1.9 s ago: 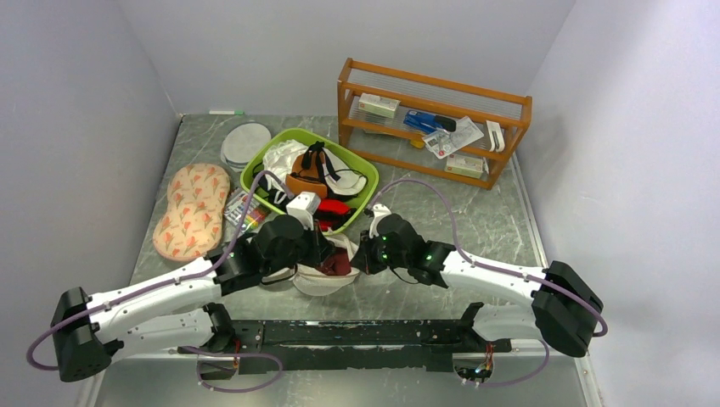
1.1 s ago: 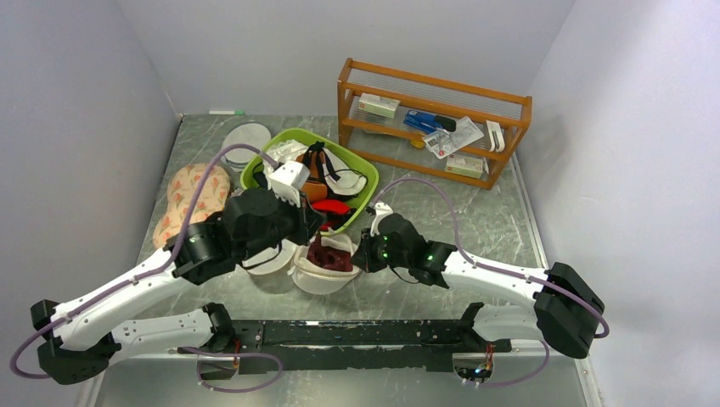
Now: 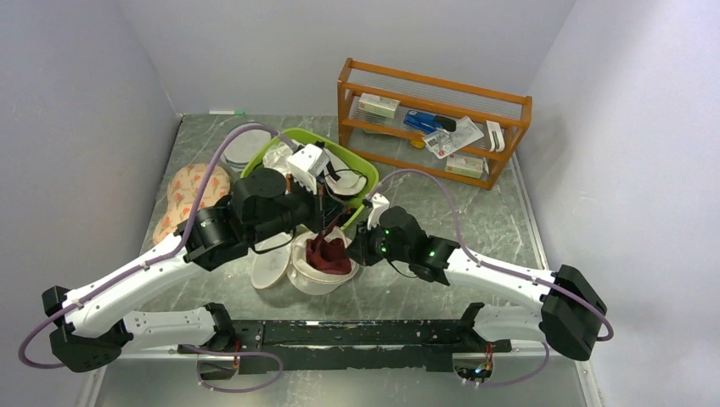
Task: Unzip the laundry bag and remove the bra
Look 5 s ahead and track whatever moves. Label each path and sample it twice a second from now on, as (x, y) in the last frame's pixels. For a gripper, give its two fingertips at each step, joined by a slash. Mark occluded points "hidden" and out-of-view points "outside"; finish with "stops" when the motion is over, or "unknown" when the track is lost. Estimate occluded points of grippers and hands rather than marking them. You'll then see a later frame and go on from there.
dark red bra: (328, 253) (326, 242) (323, 234) (323, 218) (313, 181) (309, 181) (302, 163) (291, 138) (294, 146) (299, 158) (300, 162)
robot's left gripper: (347, 206)/(347, 206) (347, 182)/(347, 182) (330, 163)/(330, 163) (321, 120)/(321, 120) (306, 72)/(306, 72) (315, 76)/(315, 76) (281, 34)/(281, 34) (291, 6)/(291, 6) (301, 48)/(301, 48) (294, 119)/(294, 119) (302, 158)/(302, 158)
robot's right gripper: (344, 252)/(346, 251) (348, 250)/(349, 249) (351, 252)/(352, 251) (352, 253)/(354, 252) (357, 255)/(359, 254) stops

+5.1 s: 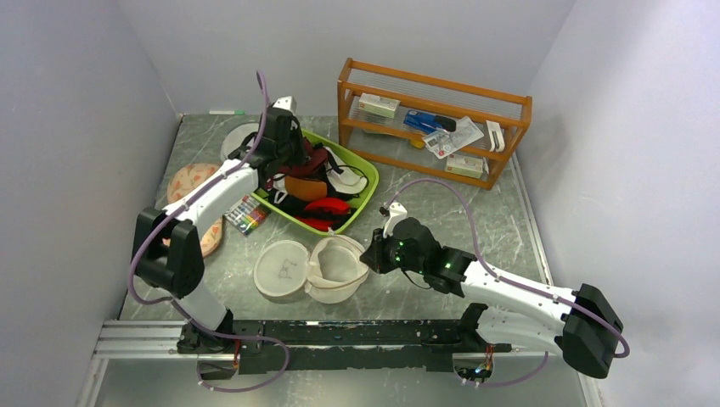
robot's left gripper: (306, 153)/(306, 153) (317, 178)/(317, 178) (308, 164)/(327, 162) (287, 170)/(314, 171) (275, 222)/(299, 221) (262, 267)/(279, 257) (251, 283)/(267, 271) (250, 284)/(262, 274) (255, 268)/(255, 268) (253, 239)/(253, 239) (264, 228)/(264, 228)
robot's right gripper: (361, 257)/(362, 257) (361, 257)/(362, 256) (361, 257)/(362, 257) (362, 255)/(364, 255) (367, 249)/(368, 248) (366, 248)/(367, 247) (365, 247)/(366, 246) (363, 246)/(364, 246) (361, 247)/(362, 247) (354, 242)/(356, 241) (344, 235)/(360, 227)

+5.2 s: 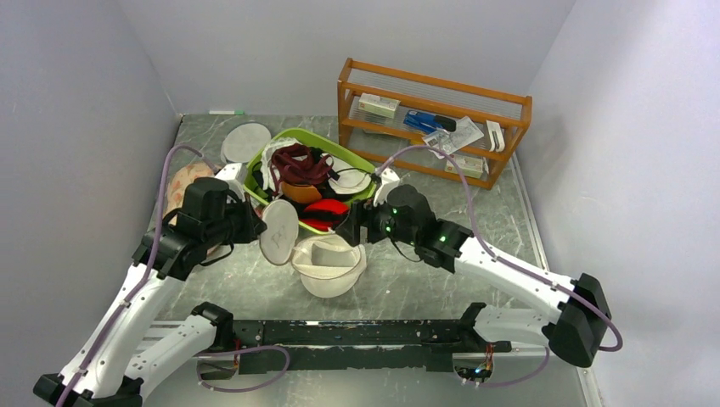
round white mesh laundry bag: (316, 255) (317, 253) (316, 255) (311, 255) (298, 247) (309, 247) (317, 254) (306, 270) stops
robot's left gripper: (265, 226)/(265, 226) (272, 220)/(272, 220) (277, 219)/(277, 219) (280, 220)/(282, 221) (264, 194)/(278, 201) (269, 188)/(284, 194) (265, 189)/(285, 196) (257, 189)/(280, 197) (260, 188)/(284, 196) (262, 189)/(286, 196) (266, 192)/(290, 197)
robot's right gripper: (337, 229)/(358, 221) (298, 193)/(321, 203) (272, 192)/(295, 212) (282, 209)/(288, 215) (304, 225)/(304, 226) (334, 235)/(334, 235) (339, 240)/(340, 240) (318, 260)/(318, 260) (311, 255)/(313, 255) (311, 259)/(320, 255) (330, 244)/(344, 238)

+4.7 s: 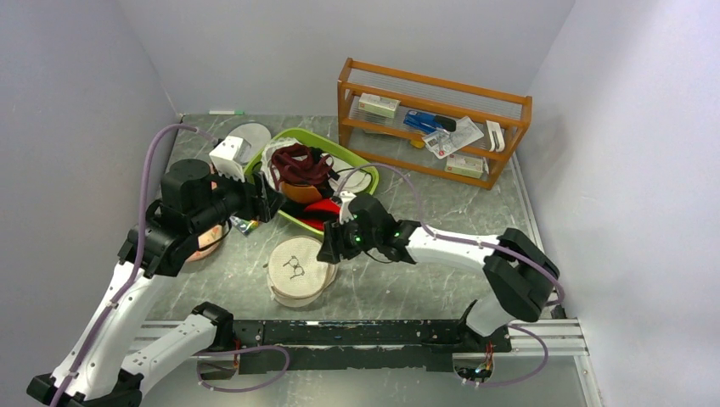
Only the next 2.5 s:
robot's left gripper: (261, 189)/(285, 196) (266, 195)/(292, 199) (251, 181)/(283, 181) (209, 124)/(249, 126) (176, 117)/(223, 118) unknown
robot's right gripper: (318, 257)/(330, 251) (351, 235)/(369, 229) (425, 192)/(453, 196) (462, 157)/(498, 161) (484, 158)/(527, 164) unknown

